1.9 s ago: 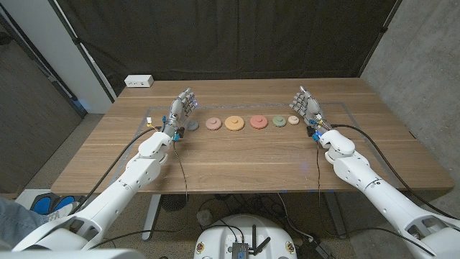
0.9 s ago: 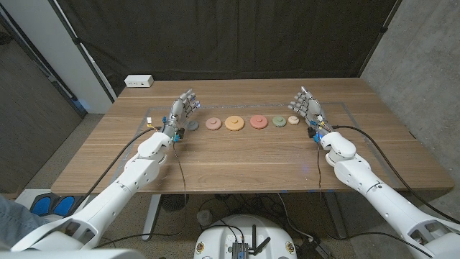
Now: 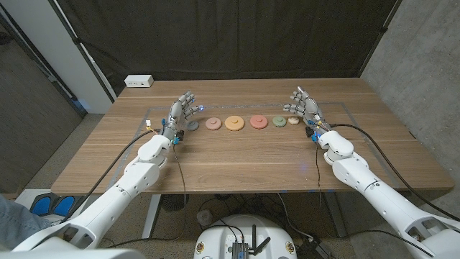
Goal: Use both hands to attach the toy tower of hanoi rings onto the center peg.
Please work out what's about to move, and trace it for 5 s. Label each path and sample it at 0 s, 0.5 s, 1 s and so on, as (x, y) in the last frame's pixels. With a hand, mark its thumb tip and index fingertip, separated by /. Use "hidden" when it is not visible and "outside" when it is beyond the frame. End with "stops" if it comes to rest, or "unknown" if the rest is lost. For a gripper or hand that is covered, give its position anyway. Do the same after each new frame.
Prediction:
left robot hand: (190, 92)/(194, 95) (190, 93)/(193, 96) (189, 94)/(193, 97) (189, 94)/(192, 98) (191, 95)/(193, 99) (196, 98)/(192, 97) (198, 100)/(191, 95) (198, 99)/(189, 91) (198, 100)/(188, 90) (196, 100)/(186, 88) (194, 103)/(184, 89)
right robot hand: (298, 87)/(293, 92) (298, 88)/(293, 93) (297, 89)/(293, 94) (296, 91)/(293, 94) (294, 94)/(293, 98) (292, 97)/(296, 95) (289, 99)/(297, 92) (288, 100)/(298, 90) (289, 102)/(299, 89) (289, 104)/(299, 88) (287, 106)/(296, 87)

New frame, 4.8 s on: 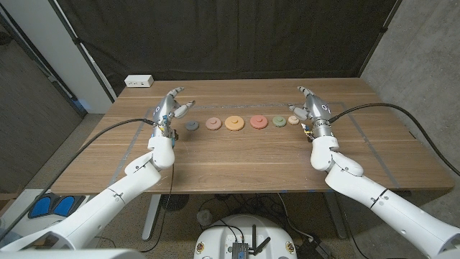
left robot hand: (195, 101)/(184, 88) (194, 104)/(183, 90) (194, 106)/(185, 91) (194, 108)/(187, 94) (195, 110)/(188, 98) (194, 112)/(189, 100) (194, 112)/(189, 101) stops
right robot hand: (287, 105)/(298, 87) (287, 106)/(294, 88) (285, 108)/(292, 89) (285, 110)/(291, 94) (286, 113)/(293, 98) (286, 115)/(293, 101) (284, 117)/(291, 102) (282, 118)/(288, 102) (280, 119)/(286, 103) (277, 119)/(283, 103) (273, 119)/(279, 103)

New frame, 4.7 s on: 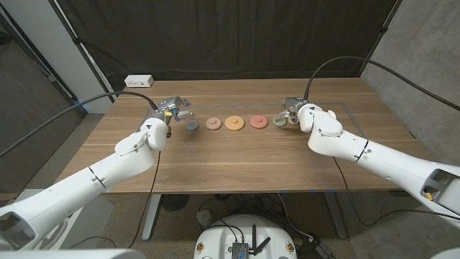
right robot hand: (275, 119)/(282, 103) (271, 119)/(277, 103) (265, 119)/(272, 103) (260, 120)/(266, 104) (257, 122)/(262, 106) (255, 123)/(260, 107) (254, 124)/(259, 109) (255, 125)/(260, 111) (255, 127)/(260, 114) stops

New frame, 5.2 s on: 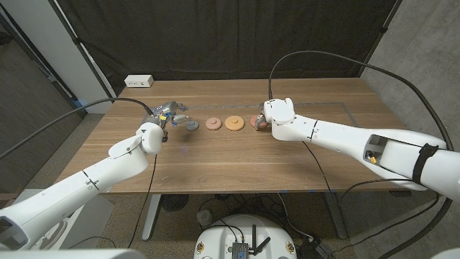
coral red ring: (259, 122) (259, 122) (259, 122) (259, 121) (258, 120) (257, 117) (257, 115) (255, 114) (252, 114) (248, 114) (244, 115)
right robot hand: (257, 129)/(260, 115) (256, 129)/(260, 115) (256, 129)/(260, 115) (257, 129)/(260, 115) (256, 127)/(260, 113) (255, 125)/(259, 110) (254, 123)/(258, 109) (253, 122)/(257, 108) (250, 122)/(253, 108) (246, 122)/(249, 108) (242, 122)/(246, 108)

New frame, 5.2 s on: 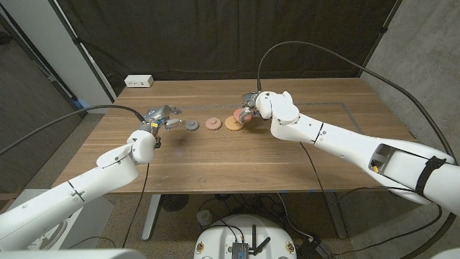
coral red ring: (243, 115) (239, 116) (237, 117) (234, 118) (233, 119) (234, 120) stops
right robot hand: (241, 122)/(244, 109) (238, 123)/(241, 109) (235, 124)/(238, 110) (233, 124)/(235, 111) (232, 125)/(235, 112) (233, 126)/(235, 113) stops

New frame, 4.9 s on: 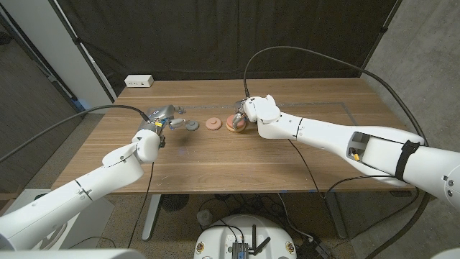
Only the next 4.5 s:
right robot hand: (235, 129)/(237, 114) (236, 129)/(238, 114) (235, 129)/(237, 112) (236, 125)/(239, 109) (239, 121)/(241, 105) (244, 116)/(247, 101) (251, 113)/(254, 99) (259, 112)/(262, 97) (267, 113)/(270, 98) (272, 115)/(276, 100)

